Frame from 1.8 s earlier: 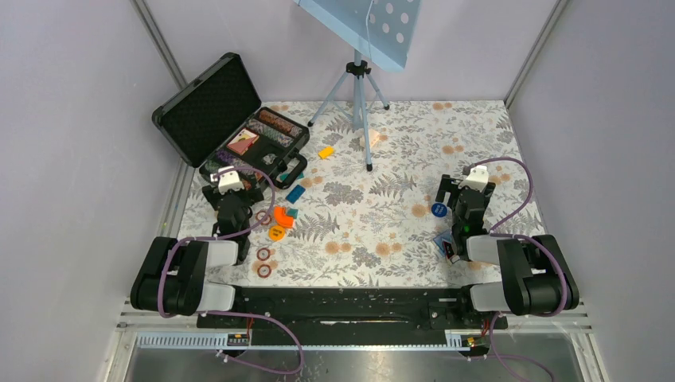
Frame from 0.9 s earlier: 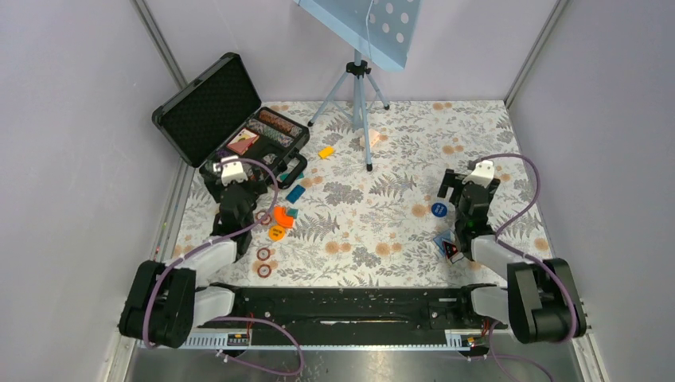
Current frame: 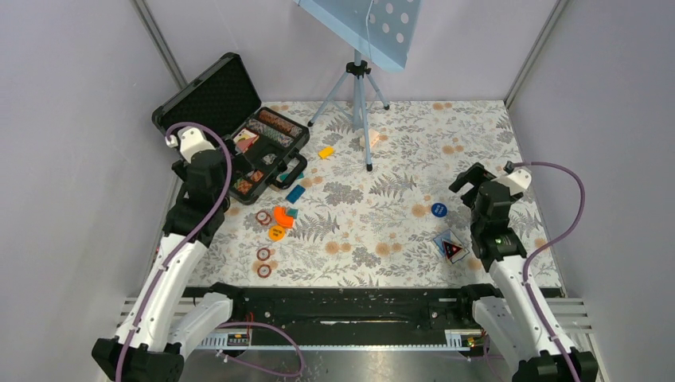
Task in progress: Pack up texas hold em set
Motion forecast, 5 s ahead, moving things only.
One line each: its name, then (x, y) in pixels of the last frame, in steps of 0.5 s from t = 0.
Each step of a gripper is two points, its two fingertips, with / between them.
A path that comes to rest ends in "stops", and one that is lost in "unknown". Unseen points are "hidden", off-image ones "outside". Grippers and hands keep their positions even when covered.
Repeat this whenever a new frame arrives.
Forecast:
robot's left gripper: (207, 170)/(239, 153) (215, 189)/(246, 174) (222, 208)/(253, 194) (233, 222)/(260, 208) (225, 209)/(255, 198) (209, 208)/(241, 196) stops
robot's right gripper: (461, 174)/(486, 191) (448, 183)/(475, 196) (435, 196)/(460, 208) (422, 207)/(446, 216) (389, 198)/(413, 205) (301, 160)/(323, 163) (259, 150)/(270, 154) (266, 155)/(275, 159) (279, 159)/(291, 164) (291, 156)/(304, 160) (295, 153)/(308, 159)

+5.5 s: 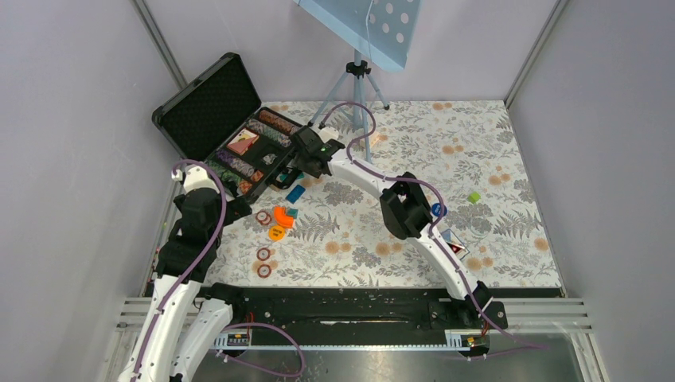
black poker case: (232, 129) (232, 129) (232, 129) (232, 129) (232, 129) (232, 129) (232, 129) (232, 129) (232, 129) (233, 129) (251, 138)
blue rectangular block: (295, 193) (295, 193) (295, 193) (295, 193) (295, 193) (295, 193) (295, 193) (295, 193) (295, 193) (295, 193) (307, 203)
long teal block: (290, 176) (290, 176) (290, 176) (290, 176) hidden hidden (290, 176) (290, 176) (290, 176) (290, 176) (304, 191)
robot's left gripper: (209, 208)/(242, 196) (210, 208)/(243, 196) (210, 208)/(243, 196) (219, 204)/(251, 195) (257, 182)/(286, 181) (297, 161)/(321, 171) (300, 151)/(323, 159) (294, 165)/(318, 169) (300, 167)/(323, 170) (303, 168)/(325, 172) (321, 183)/(341, 189)
robot's right gripper: (298, 165)/(310, 171) (299, 164)/(309, 169) (307, 167)/(315, 170) (321, 178)/(336, 180) (370, 199)/(389, 202) (400, 220)/(419, 223) (404, 227)/(424, 230) (403, 228)/(424, 231) (404, 232)/(425, 235) stops

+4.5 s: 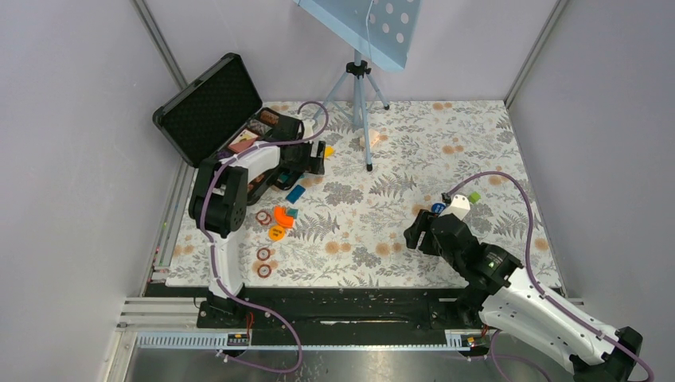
black poker case: (233, 129) (252, 138) (267, 146) (289, 154) (300, 157) (307, 158) stops
orange curved block: (283, 217) (285, 220) (290, 227) (300, 242) (304, 247) stops
blue rectangular block: (295, 193) (308, 204) (318, 212) (331, 225) (338, 231) stops
small teal cube: (292, 212) (294, 214) (303, 219) (313, 227) (318, 232) stops
long teal block: (290, 176) (305, 192) (317, 200) (335, 212) (342, 216) (347, 219) stops
yellow block: (326, 152) (336, 156) (349, 159) hidden (363, 148) stops
robot's left gripper: (303, 168)/(326, 173) (323, 185)/(343, 191) (336, 193)/(356, 202) (357, 205)/(376, 216) (367, 212)/(386, 223) (371, 215)/(391, 227) (366, 211)/(388, 225) (353, 205)/(377, 219) (310, 174)/(340, 185) (273, 197)/(304, 205) (268, 201)/(299, 210)
robot's right gripper: (405, 232)/(426, 235) (406, 233)/(427, 236) (407, 233)/(428, 237) (411, 235)/(432, 239) (416, 236)/(437, 240) (421, 235)/(442, 241) (423, 235)/(444, 241) (424, 232)/(446, 238) (429, 224)/(455, 233) (439, 223)/(464, 240) (439, 227)/(461, 248)

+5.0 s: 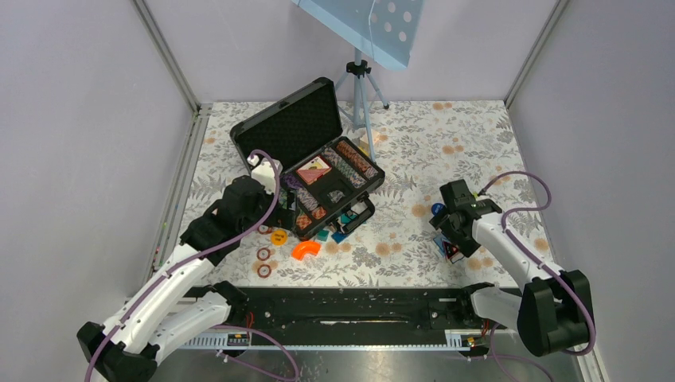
black triangular all-in marker: (451, 249) (451, 249) (451, 249) (451, 249) (450, 247) (436, 219) (393, 195) hidden hidden (314, 169) (314, 169)
robot's left gripper: (268, 201)/(299, 210) (268, 201)/(299, 210) (267, 201)/(298, 209) (267, 200)/(298, 209) (267, 200)/(298, 209) (266, 200)/(297, 209) (242, 198)/(276, 200) (218, 199)/(254, 194) (210, 201)/(246, 194) stops
robot's right gripper: (439, 229)/(461, 249) (442, 236)/(463, 256) (441, 236)/(460, 255) (442, 238)/(459, 254) (441, 235)/(457, 249) (431, 210)/(449, 221) (374, 186)/(394, 188) (319, 162)/(337, 157) (309, 176)/(324, 166) (305, 176)/(319, 165) (302, 176)/(320, 161)

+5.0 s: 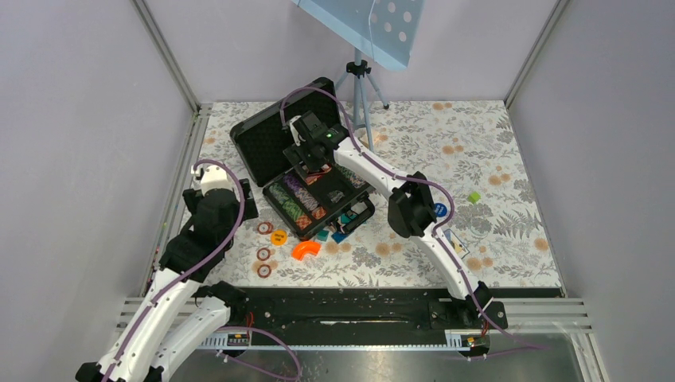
blue card deck: (450, 246) (450, 246) (450, 246) (450, 246) (448, 244) (446, 243) (445, 242) (437, 231) (427, 224) stops
robot's left gripper: (210, 204)/(246, 196) (208, 205)/(244, 197) (211, 203)/(247, 196) (216, 202)/(252, 196) (218, 202)/(253, 197) (218, 202)/(254, 197) (219, 202)/(254, 197) (220, 202)/(255, 197) stops
robot's right gripper: (302, 175)/(320, 160) (341, 178)/(366, 165) (424, 214)/(451, 223) (442, 229)/(465, 248) (438, 233)/(457, 253) (440, 224)/(461, 245) (444, 238)/(462, 262) (432, 224)/(448, 247) (402, 220)/(420, 238) (407, 220)/(432, 235) (410, 216)/(439, 222)

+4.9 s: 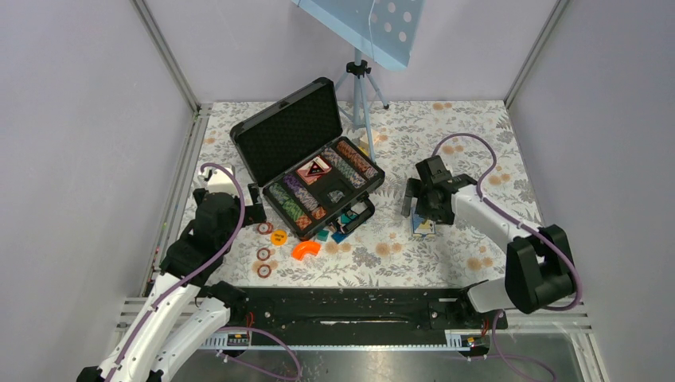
blue card deck: (423, 224) (423, 224) (421, 221) (417, 214) (412, 207) (399, 201) (370, 198) (342, 194) (334, 194) hidden hidden
robot's left gripper: (225, 203)/(260, 199) (226, 203)/(261, 200) (226, 203)/(261, 200) (226, 203)/(261, 200) (227, 203)/(262, 200) (227, 203)/(262, 200) (225, 202)/(260, 199) (222, 202)/(257, 198) (204, 204)/(240, 195) stops
robot's right gripper: (407, 215)/(436, 221) (410, 223)/(439, 225) (409, 221)/(435, 224) (410, 219)/(432, 221) (410, 216)/(431, 217) (376, 188)/(396, 185) (337, 184)/(352, 173) (329, 192)/(332, 173) (340, 204)/(331, 185) (337, 192)/(325, 175) (342, 195)/(328, 179)

